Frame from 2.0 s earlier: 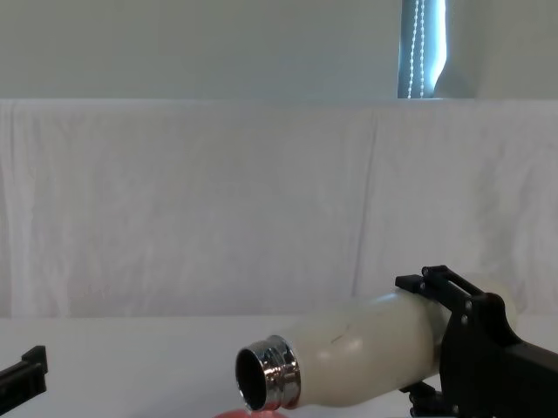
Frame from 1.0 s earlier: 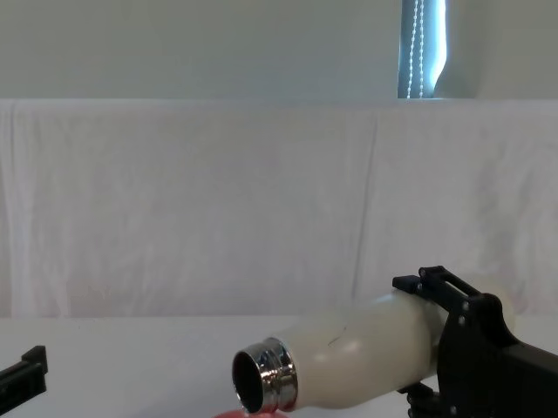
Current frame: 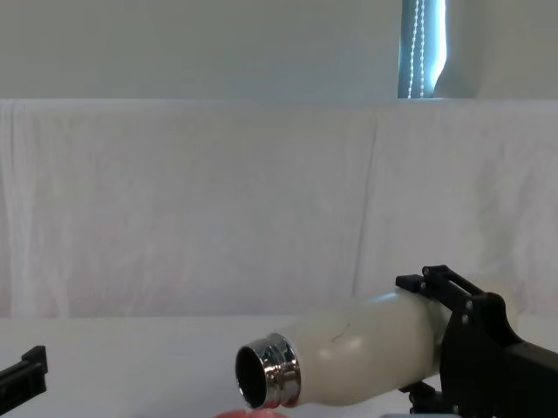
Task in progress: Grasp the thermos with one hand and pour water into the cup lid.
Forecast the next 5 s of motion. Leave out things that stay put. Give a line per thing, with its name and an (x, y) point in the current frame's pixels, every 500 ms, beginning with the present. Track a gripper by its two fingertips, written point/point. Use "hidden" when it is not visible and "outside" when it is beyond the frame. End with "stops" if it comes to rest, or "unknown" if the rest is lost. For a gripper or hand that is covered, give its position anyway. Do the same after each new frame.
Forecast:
cream thermos with steel rim: (379, 343) (373, 338) (395, 293) (482, 256) (534, 272) (525, 303) (516, 309) (511, 316) stops
right gripper: (400, 386)/(398, 282) (398, 377)/(400, 278) (398, 346)/(440, 253) (447, 311)/(516, 268) (490, 308)/(556, 301) (480, 334)/(549, 332) (468, 337)/(539, 335) (465, 348)/(535, 343) stops

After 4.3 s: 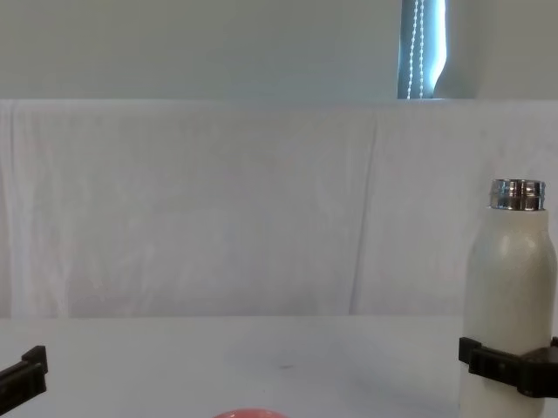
right gripper: (463, 349)/(534, 344) (463, 349)/(534, 343) (462, 348)/(534, 341) (464, 348)/(536, 341) (471, 353)/(546, 345) (479, 358)/(555, 348) (493, 359)/(556, 350) (512, 358)/(556, 352) (545, 354)/(556, 350) (546, 340)/(556, 341) (522, 347)/(556, 349)

